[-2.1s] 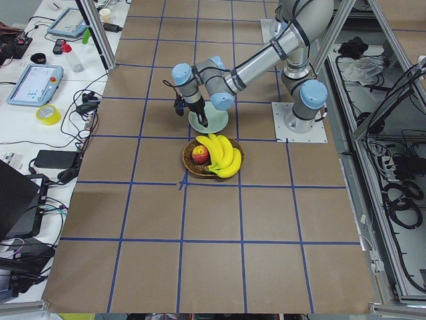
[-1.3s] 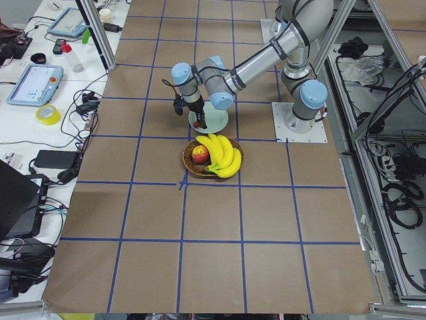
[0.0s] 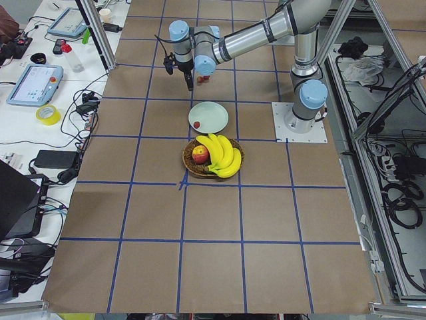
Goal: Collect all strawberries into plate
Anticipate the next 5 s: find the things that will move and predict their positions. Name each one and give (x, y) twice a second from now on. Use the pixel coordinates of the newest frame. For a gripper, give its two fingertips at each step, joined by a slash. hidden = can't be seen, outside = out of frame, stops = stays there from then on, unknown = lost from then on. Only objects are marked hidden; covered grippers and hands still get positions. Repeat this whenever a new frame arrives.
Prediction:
red strawberry: (200, 79) (200, 79) (200, 79) (200, 79) (197, 79) (194, 83) (199, 99) (204, 114) (206, 121) (207, 125) (208, 129)
robot's left gripper: (191, 91)/(188, 78) (190, 84)/(188, 71) (194, 87)/(192, 75) (199, 87)/(198, 77) (199, 84)/(198, 80) (188, 88)/(188, 83) (195, 109)/(194, 104) (205, 117)/(204, 113) (202, 118)/(200, 107) (197, 96)/(195, 84) (200, 79)/(197, 67)

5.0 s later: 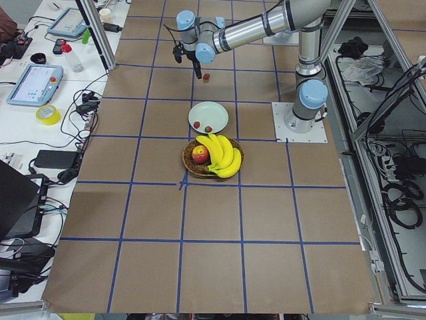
red strawberry: (206, 77) (206, 77) (206, 77) (205, 76) (201, 73) (201, 85) (202, 99) (203, 114) (209, 117) (217, 116) (221, 116)
robot's left gripper: (200, 79)/(197, 67) (205, 79)/(202, 67) (207, 82)/(204, 71) (207, 79)/(206, 74) (202, 77)/(201, 72) (193, 86)/(192, 82) (201, 108)/(200, 103) (205, 114)/(204, 110) (200, 113)/(198, 101) (185, 96)/(184, 84) (184, 63)/(184, 50)

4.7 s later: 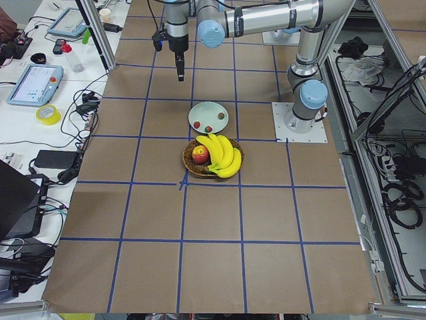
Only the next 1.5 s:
robot's left gripper: (182, 80)/(180, 68) (189, 56)/(189, 43) (196, 55)/(197, 41) (198, 59)/(199, 45)

